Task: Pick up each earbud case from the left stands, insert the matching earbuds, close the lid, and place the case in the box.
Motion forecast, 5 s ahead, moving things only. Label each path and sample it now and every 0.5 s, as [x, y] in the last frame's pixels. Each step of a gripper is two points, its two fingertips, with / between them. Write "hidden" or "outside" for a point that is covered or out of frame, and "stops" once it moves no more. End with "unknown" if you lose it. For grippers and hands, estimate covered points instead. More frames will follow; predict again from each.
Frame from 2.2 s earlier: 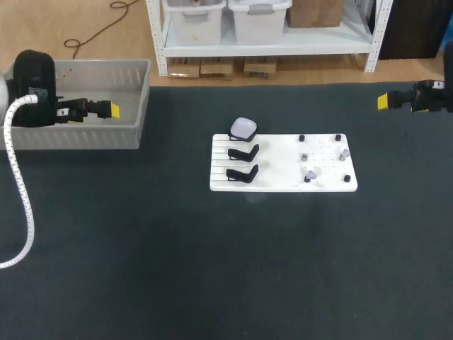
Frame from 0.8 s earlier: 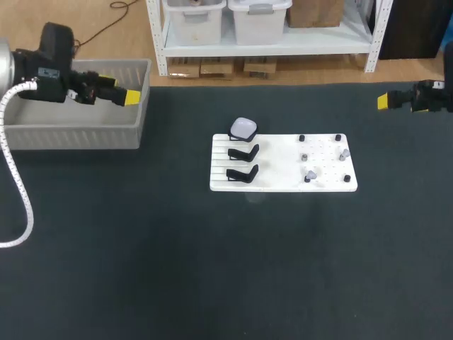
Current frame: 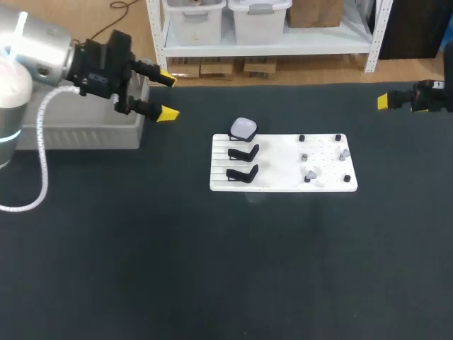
lavender earbud case: [243, 128] [243, 128] [243, 128] [243, 128] [243, 128] [244, 128] [244, 127] [243, 124] [236, 111] [219, 89] [221, 95]
robot's left gripper: [174, 83]/[175, 113] [203, 106]/[201, 131] [222, 118]/[217, 141] [231, 120]/[227, 141] [237, 120]/[234, 137] [239, 123]/[237, 135] [242, 123]/[240, 135] [245, 126]/[244, 133] [238, 111]/[236, 118] [223, 88]/[220, 95] [213, 94]/[211, 102]

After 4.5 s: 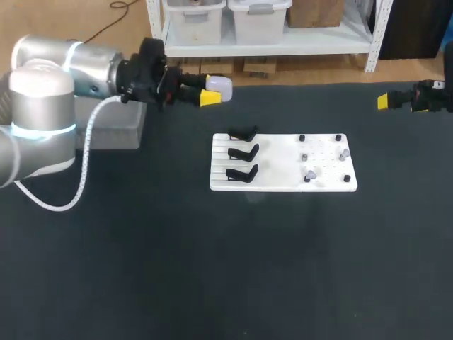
lavender earbud case: [219, 89] [221, 95] [223, 101] [225, 107] [226, 110] [226, 110] [226, 110] [226, 110] [226, 108] [226, 107] [230, 115]
robot's left gripper: [223, 88]/[220, 95] [213, 94]/[211, 102] [213, 96]/[212, 105] [229, 105]/[228, 114] [229, 109]/[228, 117] [229, 109]/[228, 117] [229, 109]/[228, 117] [229, 109]/[228, 117] [229, 109]/[228, 117] [229, 109]/[228, 117] [234, 117]/[232, 126]
robot's right gripper: [380, 105]/[412, 108] [380, 105]/[412, 108] [380, 105]/[412, 108] [348, 116]/[378, 112] [302, 125]/[332, 116] [258, 124]/[288, 114] [239, 119]/[269, 106] [230, 119]/[260, 106] [230, 113]/[261, 102] [240, 90]/[273, 78] [298, 99]/[333, 84]

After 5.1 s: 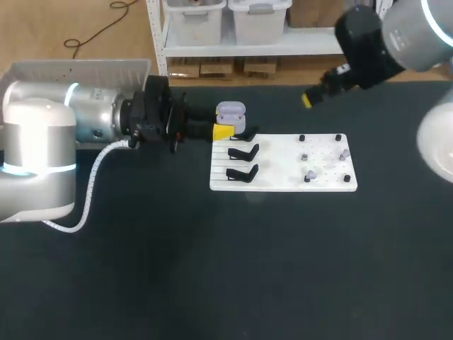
lavender earbud case: [231, 118] [236, 126] [239, 130] stops
robot's left gripper: [234, 120]/[233, 129] [242, 132]/[242, 141] stops
robot's right gripper: [310, 103]/[345, 89] [336, 137]/[373, 118] [341, 152]/[378, 133] [340, 152]/[377, 133] [341, 152]/[377, 131] [340, 154]/[367, 140] [341, 155]/[356, 147] [342, 156]/[355, 149] [343, 157]/[355, 150] [346, 157]/[352, 152] [345, 146]/[352, 142]

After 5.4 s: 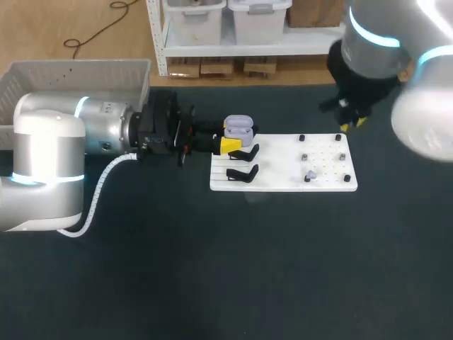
lavender earbud case: [239, 131] [239, 131] [239, 131] [241, 134] [247, 142] [250, 146] stops
lavender earbud: hidden [342, 113] [339, 109] [338, 106] [341, 108] [329, 110] [309, 113] [288, 116] [273, 121] [261, 127] [255, 133]
robot's left gripper: [242, 133]/[241, 142] [242, 133]/[241, 142] [242, 133]/[241, 142] [244, 137]/[243, 146] [251, 147]/[250, 156] [255, 146]/[254, 155] stops
robot's right gripper: [346, 128]/[354, 125] [338, 116]/[346, 114] [337, 109]/[346, 108] [336, 109]/[345, 109] [339, 111]/[349, 111] [330, 107]/[340, 108] [302, 115]/[312, 117] [280, 120]/[289, 121] [275, 119]/[284, 120] [261, 128]/[269, 130] [256, 133]/[263, 135]

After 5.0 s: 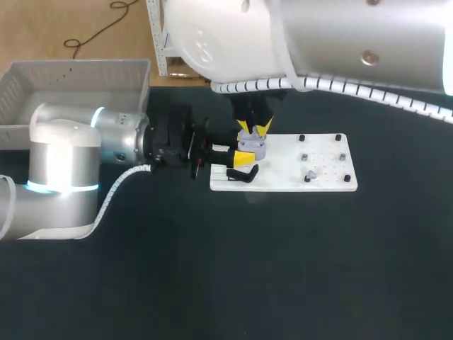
lavender earbud case: [252, 144] [252, 144] [252, 144] [252, 144] [252, 144] [252, 144] [252, 144] [252, 144] [252, 144] [240, 143] [228, 147]
lavender earbud: [255, 133] [256, 140] [256, 141] [256, 142] [257, 144] [258, 144] [258, 144] [258, 144] [258, 144] [246, 143] [234, 147]
robot's left gripper: [255, 146]/[254, 155] [255, 146]/[254, 155] [255, 146]/[254, 155] [255, 146]/[254, 155] [255, 145]/[254, 154] [255, 146]/[254, 155] [255, 146]/[254, 155] [255, 146]/[254, 155] [255, 146]/[254, 155] [239, 144]/[238, 153] [231, 149]/[230, 158]
robot's right gripper: [256, 133]/[263, 135] [256, 140]/[264, 142] [257, 139]/[265, 142] [258, 142]/[265, 144] [246, 134]/[271, 141] [263, 119]/[312, 134] [299, 150]/[349, 170] [304, 155]/[351, 170] [302, 158]/[348, 173] [301, 157]/[348, 171] [308, 164]/[353, 171]

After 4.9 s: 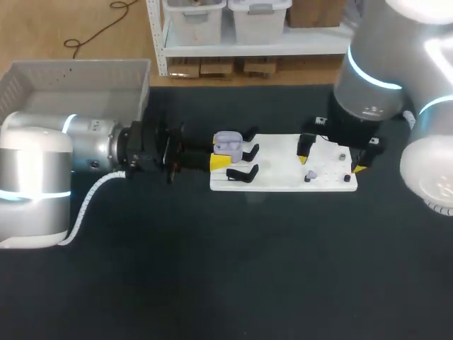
lavender earbud: [311, 175] [311, 175] [311, 175] [311, 175] [311, 175] [311, 175] [311, 173] [312, 153] [308, 124] [285, 107] [269, 114]
robot's right gripper: [307, 162]/[352, 170] [306, 163]/[337, 168] [308, 170]/[327, 174] [309, 173]/[324, 177] [308, 175]/[320, 178] [307, 175]/[319, 178] [309, 174]/[316, 176] [311, 157]/[318, 158] [304, 118]/[312, 118] [276, 109]/[284, 107] [265, 113]/[273, 112]

